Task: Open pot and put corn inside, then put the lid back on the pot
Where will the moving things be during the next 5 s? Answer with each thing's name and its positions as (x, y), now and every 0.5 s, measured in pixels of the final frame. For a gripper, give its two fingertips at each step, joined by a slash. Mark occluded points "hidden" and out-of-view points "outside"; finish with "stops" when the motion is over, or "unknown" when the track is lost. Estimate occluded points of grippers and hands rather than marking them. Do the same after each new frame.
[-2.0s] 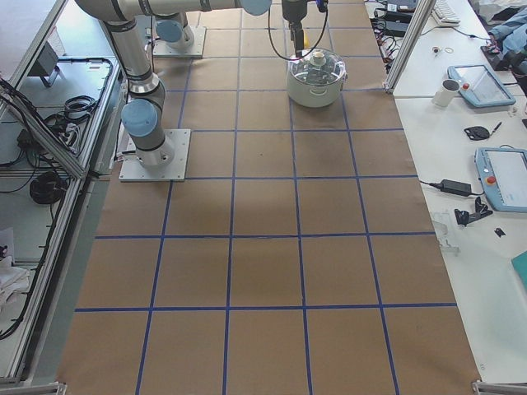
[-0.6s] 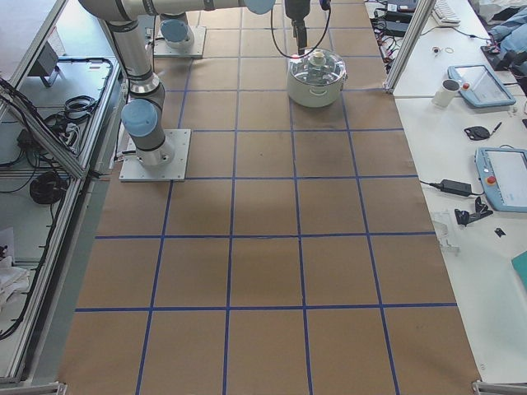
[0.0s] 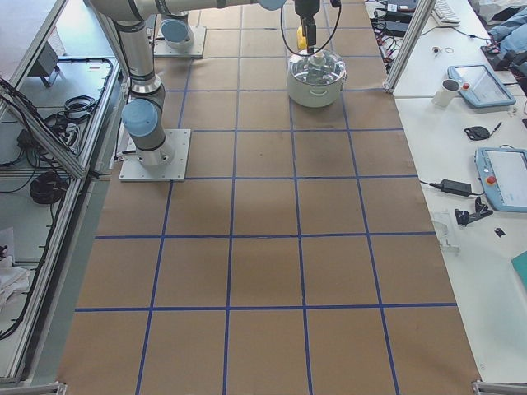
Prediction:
glass pot lid: (317, 67) (317, 67) (317, 67) (317, 67) (317, 67) (317, 67) (317, 67) (317, 67) (317, 67) (314, 64) (307, 57)
robot's left gripper: (312, 7)/(296, 11) (312, 19)/(295, 20) (309, 28)/(293, 28) (307, 36)/(291, 34) (307, 39)/(291, 37) (306, 41)/(290, 40) (306, 42)/(293, 40) (306, 27)/(298, 27) (308, 12)/(302, 12) stops
robot's right gripper: (306, 39)/(311, 54) (307, 39)/(311, 54) (307, 39)/(311, 54) (313, 38)/(316, 53) (321, 35)/(321, 50) (328, 51)/(328, 66) (324, 54)/(326, 68) (321, 56)/(322, 67) (320, 57)/(321, 67) (320, 58)/(321, 65) (322, 47)/(323, 54)

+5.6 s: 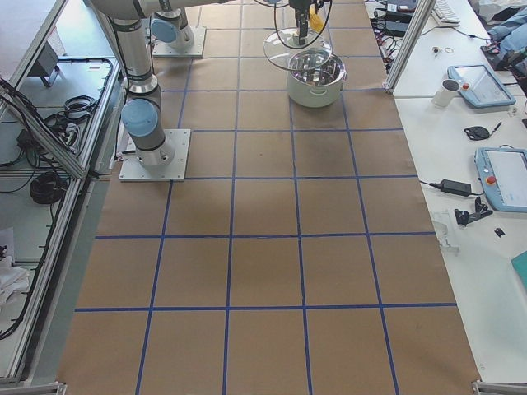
glass pot lid: (298, 49) (295, 52) (292, 53) (292, 53) (292, 53) (294, 53) (295, 53) (300, 53) (311, 54) (319, 55) (318, 61)
yellow corn cob: (315, 21) (318, 29) (320, 39) (318, 52) (316, 65) (318, 70) (319, 75) stops
robot's left gripper: (315, 21)/(309, 23) (321, 28)/(314, 31) (322, 44)/(316, 47) (321, 59)/(314, 62) (320, 64)/(313, 66) (325, 58)/(308, 64) (327, 47)/(308, 56) (330, 19)/(315, 31) outside/(306, 2) outside outside
robot's right gripper: (301, 38)/(303, 46) (295, 41)/(298, 49) (295, 41)/(298, 49) (295, 41)/(298, 49) (296, 41)/(298, 49) (296, 41)/(299, 49) (296, 40)/(299, 48) (308, 41)/(310, 49) (321, 39)/(322, 47) (322, 47)/(323, 55) (322, 53)/(323, 60)

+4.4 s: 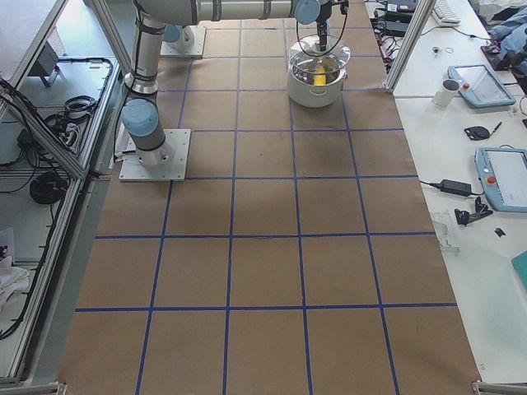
glass pot lid: (319, 54) (319, 60) (318, 65) stops
robot's right gripper: (322, 45)/(324, 53) (322, 52)/(323, 59) (321, 56)/(322, 63) stops

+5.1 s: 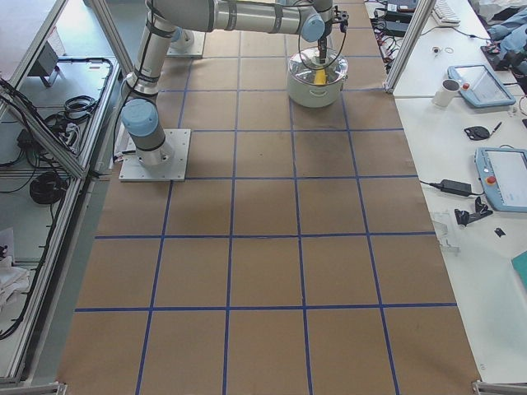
robot's right gripper: (322, 58)/(323, 65) (322, 58)/(323, 66) (320, 59)/(321, 67) (318, 60)/(319, 67) (319, 58)/(320, 65) (319, 58)/(320, 65) (319, 59)/(320, 67) (319, 53)/(320, 65) (310, 42)/(312, 56) (293, 45)/(295, 60) (289, 44)/(292, 59)

